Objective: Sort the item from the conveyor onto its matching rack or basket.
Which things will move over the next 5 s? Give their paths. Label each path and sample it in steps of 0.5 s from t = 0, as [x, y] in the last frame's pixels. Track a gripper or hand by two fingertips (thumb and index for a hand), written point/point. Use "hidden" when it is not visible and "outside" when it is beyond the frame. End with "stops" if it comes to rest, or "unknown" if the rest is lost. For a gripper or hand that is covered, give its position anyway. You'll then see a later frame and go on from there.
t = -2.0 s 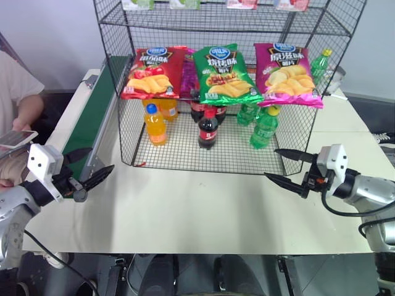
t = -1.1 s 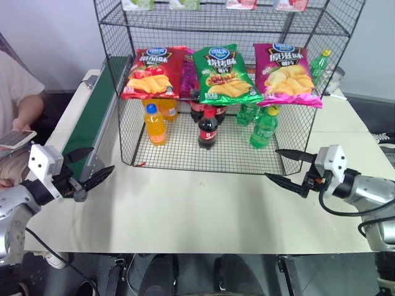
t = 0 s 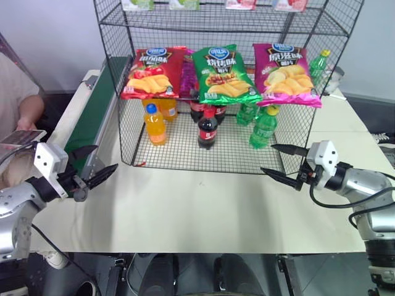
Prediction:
green chip bag: [225, 75] [225, 75] [198, 71] [65, 38] [14, 94] [19, 92] [41, 59] [93, 30] [118, 65] [110, 75] [104, 87]
left gripper: [98, 146]/[118, 164] [101, 144]/[121, 162] [103, 145]/[123, 164] [105, 146]/[125, 164] [111, 146]/[130, 165] [114, 145]/[132, 163] [121, 145]/[138, 163] [121, 141]/[139, 158] [121, 146]/[138, 164] [116, 147]/[134, 165] [102, 147]/[124, 164]
right gripper: [271, 146]/[260, 168] [270, 147]/[260, 169] [270, 147]/[260, 169] [270, 147]/[260, 170] [272, 144]/[260, 166] [272, 147]/[260, 169] [273, 149]/[262, 171] [270, 143]/[259, 166] [266, 143]/[255, 165] [262, 145]/[253, 167] [254, 145]/[245, 169]
hand on the left: outside [184, 72]/[206, 89] [156, 57]/[176, 65] [12, 5]/[15, 11] [19, 80]/[28, 99] [32, 98]/[39, 102] [26, 43]/[28, 57] [85, 7]/[83, 15] [98, 69]/[100, 80] [42, 92]/[50, 107] [27, 133]/[38, 140]
hand on the right: [19, 130]/[35, 139] [23, 130]/[37, 139] outside [23, 127]/[35, 138] [22, 111]/[33, 115] outside [19, 91]/[36, 107] [25, 102]/[38, 120] [30, 109]/[40, 122] [32, 113]/[40, 127] [30, 119]/[36, 134]

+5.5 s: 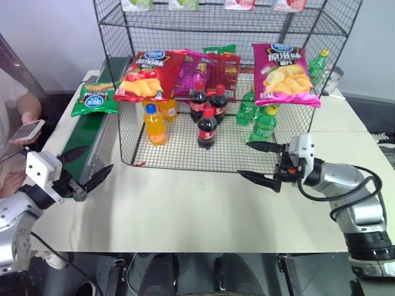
green chip bag: [97, 99] [90, 114] [82, 133] [71, 156] [67, 170] [67, 169] [80, 161] [137, 173] [172, 180] [183, 176] [186, 177]
left gripper: [89, 147]/[114, 164] [65, 156]/[87, 181] [43, 169]/[63, 195] [46, 169]/[65, 194] [61, 170]/[69, 184] [43, 180]/[51, 186] [68, 158]/[66, 165] [122, 160]/[117, 165] [158, 167]/[152, 166] [170, 164]/[164, 163] [175, 166]/[167, 162]
right gripper: [246, 144]/[237, 171] [233, 140]/[226, 169] [225, 141]/[219, 169] [223, 144]/[217, 173] [223, 144]/[217, 173] [224, 144]/[218, 173] [229, 145]/[224, 170] [224, 162]/[232, 181] [226, 168]/[230, 185] [218, 172]/[214, 195] [209, 179]/[203, 184]
hand on the left: [11, 174]/[27, 173] [18, 166]/[35, 160] [16, 166]/[34, 160] [14, 166]/[32, 160] [15, 165]/[33, 160] [18, 164]/[35, 158] outside [11, 173]/[27, 165] [12, 170]/[30, 163] stops
hand on the right: [28, 124]/[32, 141] [28, 122]/[33, 140] [26, 122]/[31, 140] [24, 123]/[29, 140] [25, 122]/[30, 140] [27, 121]/[32, 139] [24, 124]/[29, 141] [21, 125]/[26, 143] [17, 128]/[27, 142] [22, 123]/[28, 141] [22, 123]/[28, 141]

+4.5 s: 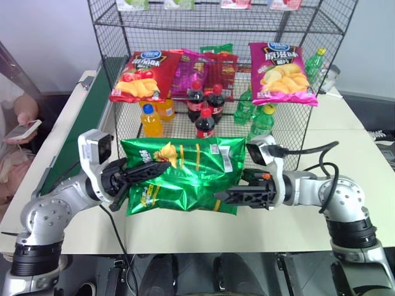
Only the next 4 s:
green chip bag: [183, 176] [186, 177] [202, 158] [210, 106] [229, 80] [233, 73] [221, 72] [212, 73] [218, 74]
left gripper: [170, 164]/[164, 163] [175, 166]/[167, 162] [156, 171]/[150, 152] [150, 151]/[136, 135] [156, 150]/[139, 133] [157, 150]/[138, 132] [162, 152]/[143, 133] [165, 153]/[146, 134] [143, 159]/[122, 143]
right gripper: [218, 172]/[214, 195] [209, 179]/[203, 184] [214, 165]/[211, 169] [227, 112]/[224, 118] [242, 80]/[238, 87] [239, 72]/[231, 83] [222, 65]/[205, 87] [207, 52]/[182, 91] [258, 107]/[239, 133]

